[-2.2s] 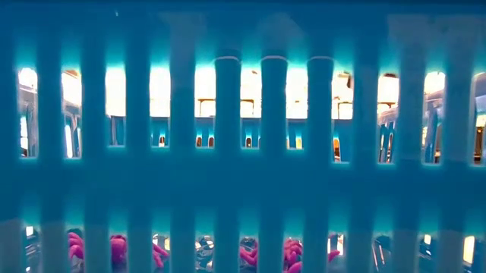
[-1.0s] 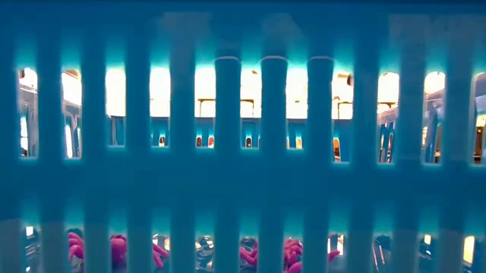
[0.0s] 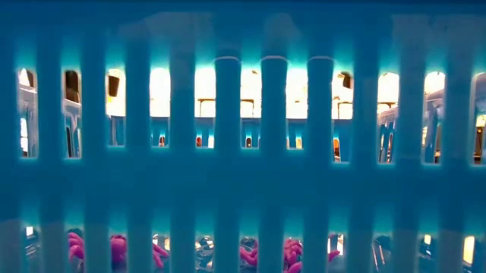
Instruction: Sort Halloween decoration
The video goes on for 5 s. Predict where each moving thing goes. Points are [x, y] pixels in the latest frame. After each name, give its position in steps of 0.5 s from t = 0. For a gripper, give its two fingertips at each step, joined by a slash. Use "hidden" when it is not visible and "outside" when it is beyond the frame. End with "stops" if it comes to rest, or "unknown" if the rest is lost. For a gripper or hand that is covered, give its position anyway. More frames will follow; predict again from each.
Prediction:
black robot gripper: [100, 106]/[90, 108] [108, 124]/[92, 124] [121, 133]/[102, 133] [116, 130]/[98, 130] [88, 114]/[73, 115] [60, 98]/[48, 100] [75, 101]/[60, 104] [104, 121]/[89, 121] [113, 128]/[98, 128] outside outside

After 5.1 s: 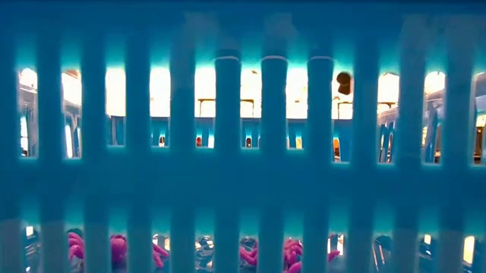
black robot gripper: outside outside outside outside outside [146, 114]/[128, 115] [159, 121]/[138, 123] [167, 133]/[146, 133] [170, 140]/[152, 140] [170, 141]/[155, 141] [167, 141]/[158, 141]

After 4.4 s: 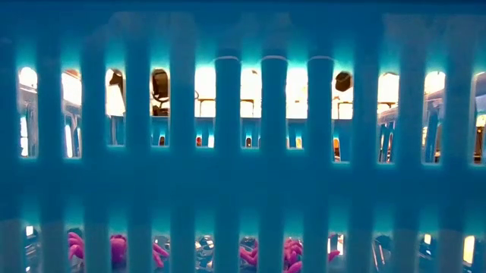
black robot gripper: [170, 141]/[155, 141] [168, 141]/[157, 141] [166, 138]/[158, 138] [150, 127]/[142, 127] [112, 105]/[102, 105] outside outside outside outside [146, 118]/[128, 120] [149, 124]/[131, 125]

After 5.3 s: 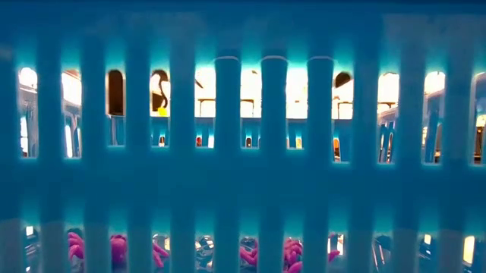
black robot gripper: [153, 130]/[134, 130] [161, 136]/[143, 136] [161, 141]/[144, 141] [158, 141]/[147, 141] [159, 135]/[149, 135] [159, 129]/[151, 129] [160, 101]/[152, 101] outside outside outside [187, 68]/[177, 73]

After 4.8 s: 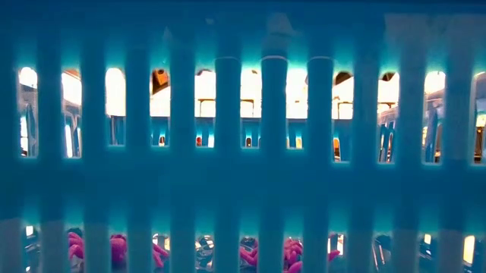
pink toy spider: [202, 61] [168, 126] [134, 191] [100, 256] stops
black robot gripper: [197, 61]/[188, 67] [172, 80]/[161, 84] [146, 99]/[134, 101] [120, 118]/[106, 118] [129, 135]/[111, 135] [129, 140]/[111, 140] [126, 141]/[112, 141] [124, 140]/[113, 140] [123, 140]/[114, 140] [123, 132]/[115, 132] [142, 91]/[134, 95]

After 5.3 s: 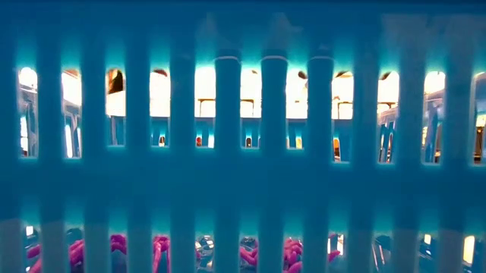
pink toy spider: [100, 256] [100, 256] [98, 256] [87, 258] stops
pink toy spider: [161, 67] hidden hidden [166, 246] stops
black robot gripper: [155, 64]/[147, 71] outside outside outside [179, 102]/[166, 106] [202, 122]/[185, 123] [222, 133]/[204, 133] [228, 141]/[209, 141] [228, 143]/[211, 143] [224, 143]/[214, 143] [211, 129]/[202, 129]

